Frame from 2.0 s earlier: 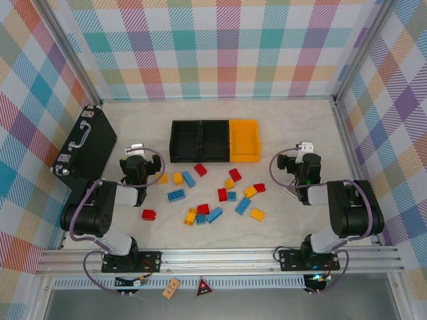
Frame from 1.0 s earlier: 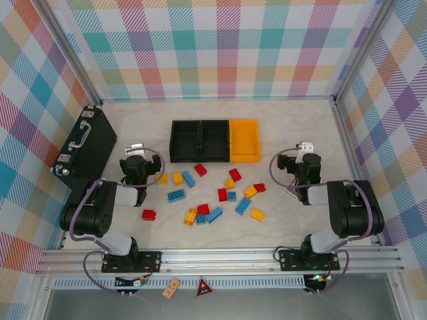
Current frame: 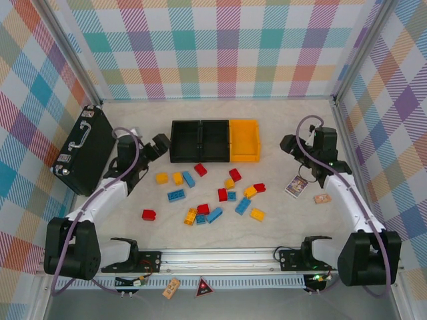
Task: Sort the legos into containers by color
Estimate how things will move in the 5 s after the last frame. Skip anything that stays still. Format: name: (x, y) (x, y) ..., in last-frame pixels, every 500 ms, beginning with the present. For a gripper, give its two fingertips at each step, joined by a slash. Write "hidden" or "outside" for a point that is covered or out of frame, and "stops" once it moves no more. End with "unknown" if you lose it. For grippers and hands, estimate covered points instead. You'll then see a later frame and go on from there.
red lego brick: (235, 175) (235, 175) (235, 175) (235, 175) (237, 166) (239, 157) (244, 144) (243, 148) stops
robot's left gripper: (149, 150)/(165, 139) (172, 177)/(187, 166) (186, 179)/(200, 174) (186, 182)/(201, 176) (189, 181)/(203, 176) (192, 176)/(207, 172) (196, 176)/(210, 172) (196, 177)/(211, 173) (195, 176)/(209, 173) (197, 178)/(211, 175) (198, 180)/(212, 177)
robot's right gripper: (284, 142)/(297, 150) (250, 168)/(263, 171) (230, 170)/(244, 170) (229, 173)/(240, 172) (232, 174)/(239, 173) (234, 160)/(240, 159) (240, 140)/(247, 141) (240, 143)/(249, 144) (242, 142)/(252, 143) (247, 168)/(259, 169) (245, 188)/(258, 192)

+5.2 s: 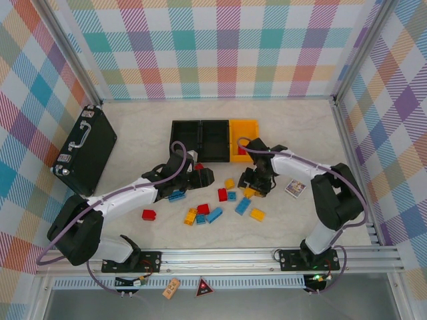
yellow lego brick: (250, 192) (248, 187) (235, 157) (223, 152) (210, 146) stops
long blue lego brick: (176, 195) (176, 195) (176, 195) (176, 195) (176, 195) (176, 195) (176, 195) (178, 189) (182, 174) (186, 158) (188, 152)
robot's left gripper: (198, 180)/(212, 177) (198, 180)/(212, 178) (192, 179)/(206, 175) (182, 182)/(197, 177) (180, 182)/(195, 177) (174, 189)/(190, 184) (164, 197)/(185, 190) (168, 197)/(185, 192) (171, 190)/(184, 186) (176, 154)/(188, 149) (179, 148)/(192, 143)
robot's right gripper: (242, 189)/(255, 194) (244, 185)/(250, 187) (231, 155)/(237, 157) (216, 143)/(222, 144) (210, 142)/(220, 144) (217, 147)/(227, 148) (223, 165)/(235, 166) (226, 174)/(238, 176) (227, 174)/(238, 176) (231, 178)/(242, 180) (234, 177)/(245, 180)

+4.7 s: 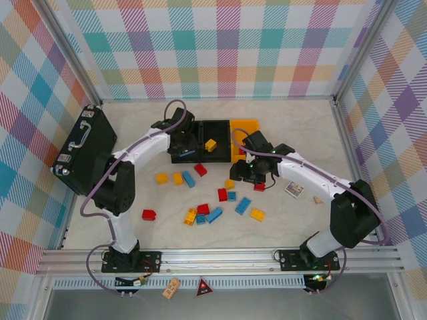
red lego brick: (260, 187) (260, 187) (260, 187) (260, 187) (260, 187) (259, 187) (256, 179) (248, 154) (246, 137) (242, 138) (241, 136)
robot's left gripper: (179, 151)/(191, 146) (178, 148)/(193, 142) (178, 146)/(194, 141) (192, 161)/(208, 158) (200, 180)/(215, 179) (202, 181)/(217, 180) (202, 181)/(217, 179) (201, 179)/(216, 176) (199, 179)/(214, 176) (198, 178)/(213, 175) (195, 179)/(211, 175)
robot's right gripper: (233, 178)/(244, 180) (234, 177)/(245, 180) (234, 177)/(245, 180) (242, 180)/(255, 182) (253, 184)/(267, 186) (253, 184)/(265, 186) (254, 184)/(263, 186) (243, 150)/(252, 151) (241, 135)/(249, 136) (239, 135)/(250, 137) (240, 130)/(251, 132)

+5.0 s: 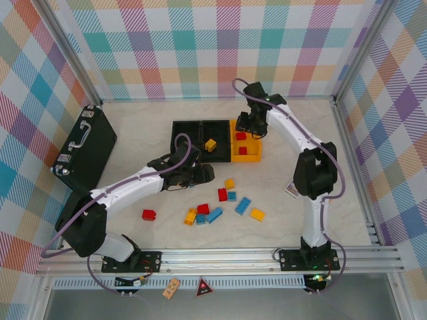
small yellow lego brick: (230, 183) (230, 183) (230, 183) (231, 184) (231, 185) (225, 172) (218, 154) (218, 149) (220, 150) stops
robot's left gripper: (195, 179)/(211, 175) (190, 184)/(206, 181) (187, 192)/(202, 188) (187, 192)/(202, 188) (187, 192)/(202, 188) (186, 192)/(202, 188) (186, 191)/(201, 187) (185, 189)/(200, 185) (184, 189)/(199, 185) (184, 186)/(199, 181) (186, 183)/(199, 179)
robot's right gripper: (240, 130)/(251, 132) (237, 162)/(249, 164) (225, 179)/(237, 180) (225, 184)/(236, 184) (228, 184)/(235, 184) (223, 175)/(229, 175) (212, 147)/(218, 147) (212, 144)/(220, 144) (214, 143)/(223, 143) (227, 160)/(236, 160) (235, 172)/(245, 173)

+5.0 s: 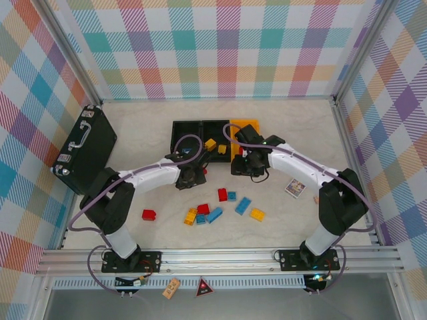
long blue lego brick: (188, 179) (188, 178) (188, 178) (185, 156) (190, 144) (192, 140) stops
red lego brick: (222, 195) (222, 195) (222, 195) (222, 195) (222, 195) (222, 195) (222, 195) (222, 195) (222, 195) (231, 177) (239, 155)
robot's left gripper: (187, 183)/(199, 179) (189, 180)/(195, 178) (188, 178)/(192, 177) (187, 155)/(191, 154) (185, 147)/(190, 146) (185, 145)/(195, 142) (182, 157)/(193, 154) (175, 182)/(187, 177) (173, 189)/(185, 184) (178, 188)/(190, 184) (190, 181)/(202, 176)
robot's right gripper: (235, 172)/(245, 173) (235, 172)/(245, 173) (236, 173)/(245, 174) (236, 172)/(245, 173) (238, 174)/(247, 175) (238, 174)/(247, 175) (230, 178)/(241, 179) (218, 189)/(229, 188) (218, 194)/(226, 193) (222, 187)/(228, 186) (240, 147)/(247, 148)

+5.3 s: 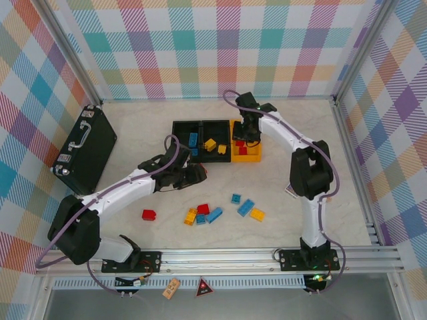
small blue lego brick: (236, 199) (236, 199) (236, 199) (236, 199) (236, 199) (236, 199) (224, 181) (204, 154) (190, 145) (188, 145) (185, 145)
robot's left gripper: (192, 181)/(203, 176) (193, 180)/(204, 176) (193, 179)/(205, 175) (192, 184)/(204, 180) (189, 187)/(201, 183) (187, 190)/(199, 186) (184, 188)/(196, 183) (172, 193)/(184, 188) (166, 196)/(178, 191) stops
robot's right gripper: (238, 138)/(244, 139) (237, 135)/(246, 137) (242, 141)/(252, 143) (235, 176)/(247, 177) (230, 191)/(243, 193) (232, 197)/(241, 198) (227, 187)/(233, 187) (200, 149)/(205, 149) (187, 144)/(192, 144) (182, 142)/(192, 143) (201, 148)/(211, 148)

